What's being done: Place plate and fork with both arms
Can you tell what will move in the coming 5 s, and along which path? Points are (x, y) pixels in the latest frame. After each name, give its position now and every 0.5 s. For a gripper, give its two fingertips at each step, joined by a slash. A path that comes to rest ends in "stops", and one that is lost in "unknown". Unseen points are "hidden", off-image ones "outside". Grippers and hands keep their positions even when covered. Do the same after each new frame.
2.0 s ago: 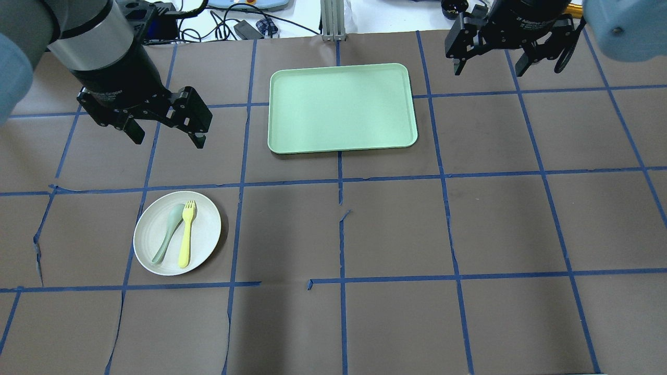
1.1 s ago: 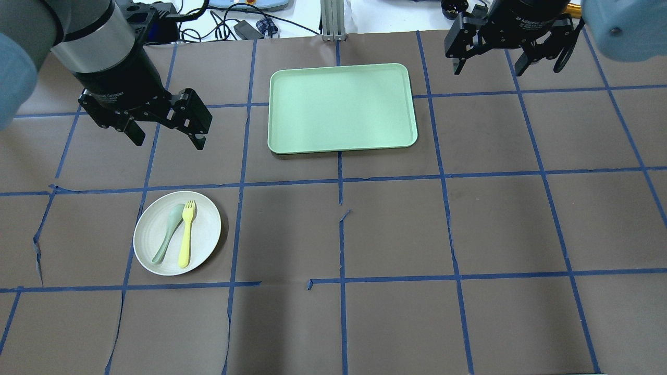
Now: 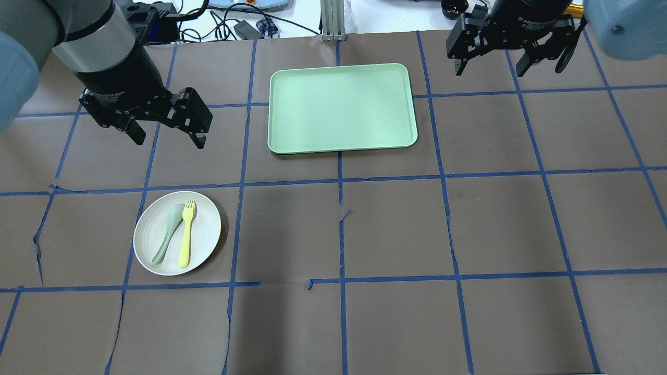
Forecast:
robot's left gripper: (146, 141)/(201, 144) (146, 139)/(202, 142) (148, 138)/(203, 140) (134, 135)/(188, 134) (102, 141)/(154, 134) (95, 159)/(142, 153) (91, 186)/(130, 183) (98, 208)/(131, 207) (117, 224)/(145, 223) (127, 230)/(149, 229) (134, 232)/(147, 231)

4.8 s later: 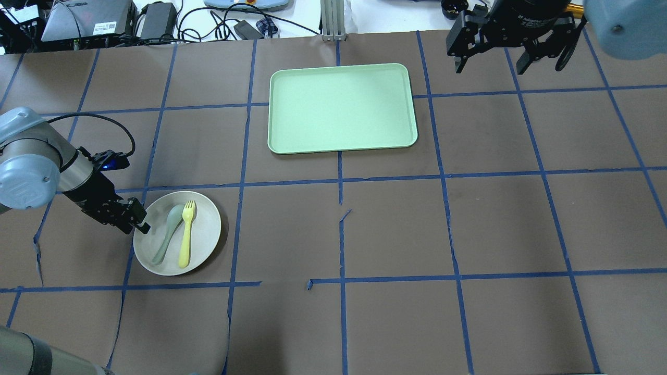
white round plate: (177, 233) (179, 233) (183, 225) (190, 202) (217, 172) (260, 142) (301, 113) (327, 103) (344, 103) (348, 106) (348, 107)
yellow plastic fork: (187, 233) (189, 233) (193, 226) (199, 204) (225, 174) (267, 144) (307, 116) (331, 106) (347, 105) (352, 108) (352, 109)
pale green spoon: (169, 232) (171, 232) (174, 225) (180, 204) (206, 175) (249, 146) (291, 120) (317, 110) (333, 109) (338, 112) (339, 114)
robot's left gripper: (130, 231)/(149, 230) (141, 233)/(143, 233) (146, 226)/(147, 226) (146, 210)/(148, 210) (175, 174)/(176, 174) (217, 146)/(219, 146) (262, 122)/(263, 121) (293, 109)/(294, 108) (307, 114)/(308, 113) (309, 115)/(312, 114) (291, 108)/(312, 102)

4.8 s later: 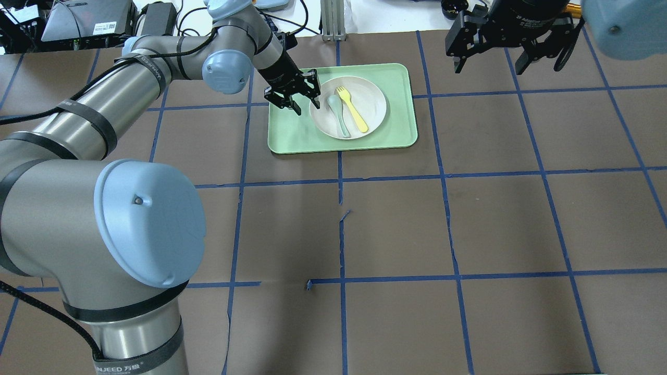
yellow plastic fork: (352, 109) (352, 109) (352, 109) (352, 109) (352, 109) (352, 109) (352, 109) (352, 109) (352, 109) (351, 108) (360, 92)
robot's left gripper: (302, 112)/(315, 108) (252, 105)/(286, 102) (169, 102)/(215, 103) (116, 98)/(171, 100) (114, 129)/(171, 131) (127, 141)/(182, 143) (135, 141)/(191, 141) stops
robot's right gripper: (459, 68)/(515, 70) (451, 68)/(504, 69) (415, 85)/(458, 82) (366, 108)/(401, 101) (353, 113)/(381, 103) (355, 114)/(373, 107) (355, 118)/(372, 112) (352, 121)/(369, 114) (355, 122)/(365, 118) (356, 120)/(364, 117) (361, 105)/(370, 103)

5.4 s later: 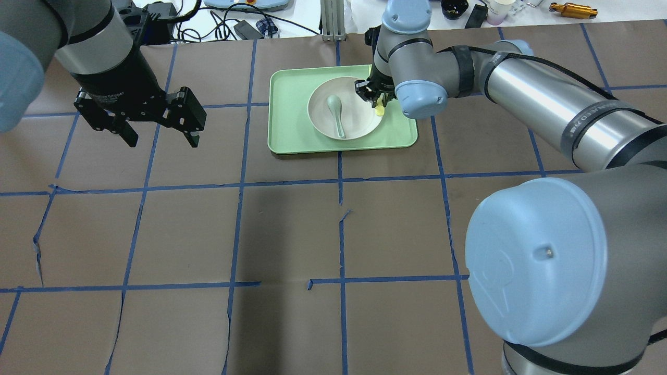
yellow plastic fork: (374, 91) (395, 97) (400, 104) (402, 109) stops
robot's left gripper: (138, 143)/(194, 143) (139, 141)/(195, 140) (140, 140)/(196, 140) (140, 140)/(196, 140) (140, 138)/(196, 138) (141, 135)/(196, 135) stops
robot's right gripper: (377, 103)/(386, 103) (396, 109)/(404, 110) (395, 115)/(404, 116) (389, 104)/(420, 104) (433, 84)/(477, 85) (466, 87)/(521, 86) (469, 90)/(527, 89) (467, 81)/(524, 80) stops

